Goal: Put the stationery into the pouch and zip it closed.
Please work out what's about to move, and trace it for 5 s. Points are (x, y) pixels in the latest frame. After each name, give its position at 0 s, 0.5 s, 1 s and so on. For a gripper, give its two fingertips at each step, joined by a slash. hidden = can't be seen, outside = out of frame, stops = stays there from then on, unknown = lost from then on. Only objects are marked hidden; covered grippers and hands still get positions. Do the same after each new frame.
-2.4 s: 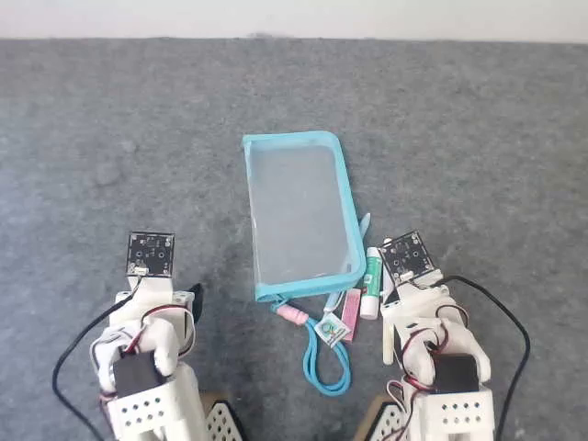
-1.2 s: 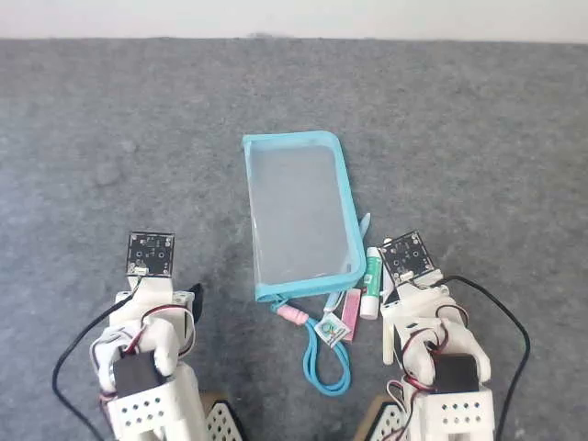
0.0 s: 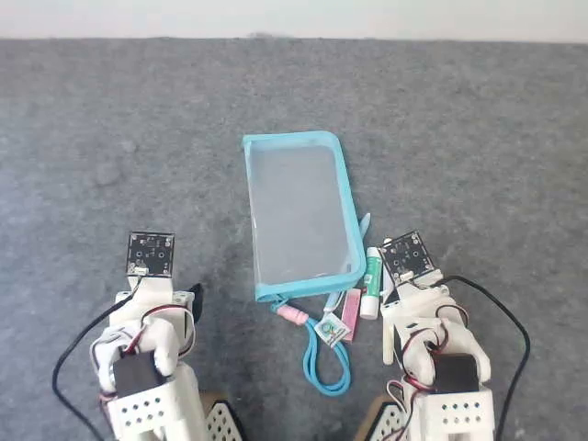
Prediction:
right gripper: (386, 300)/(393, 295) (386, 300)/(393, 295) (386, 300)/(393, 295) (386, 300)/(393, 295) (376, 300)/(383, 294) (361, 295)/(370, 288) (326, 294)/(341, 279) (280, 307)/(305, 282) (282, 307)/(307, 284) (289, 303)/(307, 286) (295, 288)/(303, 279)

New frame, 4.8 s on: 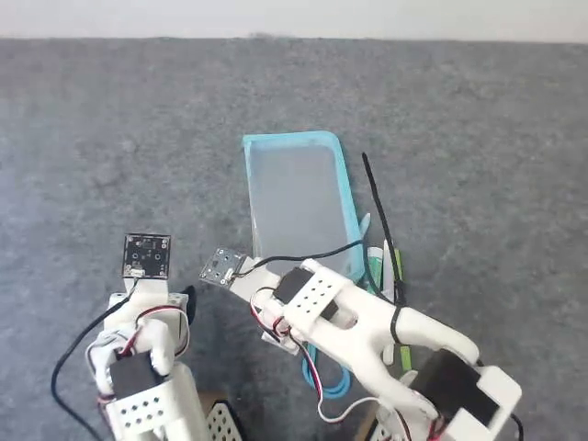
mesh pouch with blue trim: (301, 215) (301, 203) (300, 190) (300, 178) (305, 175) (305, 178) (304, 181) (306, 184) (298, 183) (281, 180) (260, 176)
left gripper: (180, 294)/(191, 288) (178, 276)/(206, 264) (175, 258)/(220, 240) (173, 241)/(235, 216) (184, 244)/(256, 224) (188, 242)/(261, 223) (193, 240)/(265, 223) (196, 239)/(269, 225) (203, 228)/(248, 220) (207, 213)/(216, 211) (192, 213)/(200, 211)
right gripper: (296, 298)/(304, 289) (293, 275)/(302, 266) (291, 252)/(299, 243) (288, 229)/(297, 220) (298, 225)/(306, 216) (297, 232)/(305, 223) (295, 239)/(304, 230) (299, 247)/(314, 232) (305, 254)/(322, 237) (309, 258)/(323, 244) (308, 261)/(329, 237)

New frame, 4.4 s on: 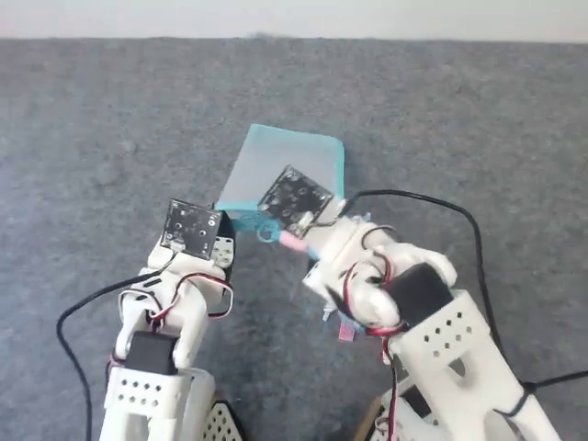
mesh pouch with blue trim: (286, 181) (265, 177) (243, 173) (230, 170) stops
left gripper: (210, 213)/(220, 211) (195, 213)/(204, 211) (179, 212)/(188, 211) (170, 212)/(178, 210) stops
right gripper: (310, 257)/(322, 245) (309, 260)/(328, 239) (308, 263)/(334, 232) (294, 260)/(330, 221) (261, 248)/(309, 204) (236, 237)/(286, 197) (256, 230)/(270, 221) (296, 232)/(307, 221) (280, 246)/(305, 217) (265, 261)/(303, 213) (250, 271)/(298, 210)

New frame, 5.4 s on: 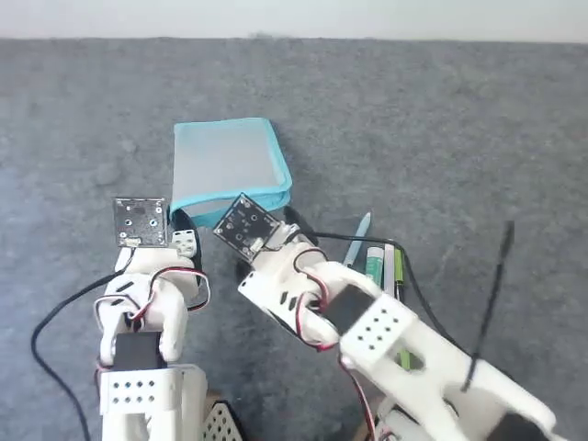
mesh pouch with blue trim: (229, 170) (229, 170) (229, 170) (231, 170) (233, 172) (229, 173) (227, 175) (223, 174) (222, 174) (233, 176) (237, 179)
left gripper: (168, 210)/(176, 210) (168, 210)/(176, 210) (168, 210)/(176, 210) (170, 210)/(179, 210) (170, 210)/(179, 210) (169, 211)/(177, 211) (174, 215)/(182, 214) (182, 217)/(190, 216) (182, 217)/(191, 216) (183, 217)/(192, 216) (185, 212)/(193, 210)
right gripper: (239, 263)/(286, 207) (230, 257)/(277, 209) (246, 239)/(257, 231) (284, 232)/(293, 225) (302, 232)/(311, 226) (279, 275)/(313, 216) (281, 249)/(330, 176) (268, 229)/(297, 186) (267, 216)/(280, 199) (284, 214)/(294, 203) (289, 224)/(306, 202)

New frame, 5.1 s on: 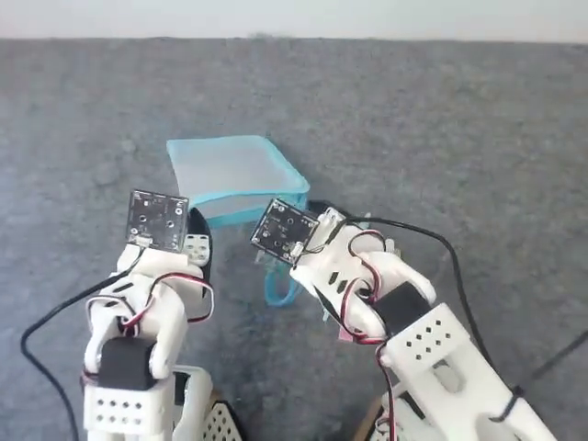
mesh pouch with blue trim: (238, 179) (240, 182) (239, 182) (241, 187) (269, 196) (277, 196) (291, 204) (285, 205) (230, 179) (207, 167) (236, 172)
left gripper: (186, 210)/(194, 209) (188, 213)/(197, 211) (188, 213)/(197, 211) (189, 213)/(199, 211) (193, 213)/(208, 210) (198, 214)/(210, 213) (201, 215)/(212, 214) (184, 216)/(195, 214) (161, 214)/(173, 212) (177, 212)/(188, 211) (200, 214)/(210, 214)
right gripper: (289, 226)/(308, 201) (300, 227)/(326, 175) (286, 215)/(299, 180) (277, 213)/(288, 196) (289, 226)/(298, 211) (289, 232)/(298, 217) (289, 249)/(295, 228) (293, 261)/(299, 228) (300, 250)/(311, 208) (318, 254)/(336, 213) (361, 263)/(388, 239)

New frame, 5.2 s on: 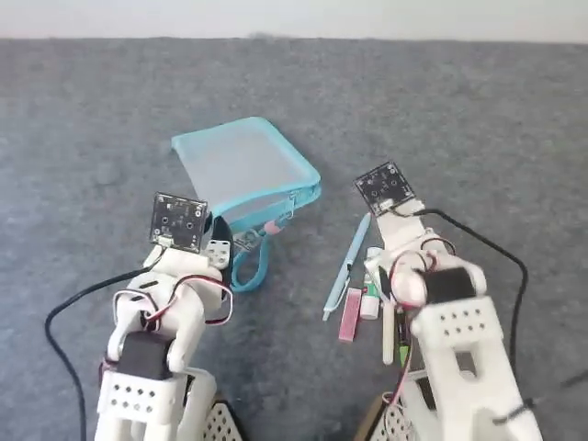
green and black marker: (401, 309) (400, 305) (400, 301) (398, 294) (397, 274) (396, 258) (397, 254) (386, 241) (296, 260) (274, 227) (261, 201)
left gripper: (210, 215)/(219, 216) (210, 215)/(219, 216) (210, 215)/(219, 216) (208, 215)/(217, 216) (200, 214)/(209, 215) (193, 213)/(202, 214) (193, 213)/(203, 214) (195, 213)/(204, 214) (194, 212)/(203, 213) (195, 214)/(204, 216) (197, 217)/(206, 220)
right gripper: (379, 266)/(409, 250) (382, 275)/(409, 262) (385, 283)/(410, 274) (388, 287)/(411, 281) (390, 277)/(410, 271) (391, 269)/(408, 264) (395, 268)/(406, 264) (388, 261)/(399, 257) (308, 277)/(316, 269) (281, 240)/(289, 232) (267, 213)/(276, 206)

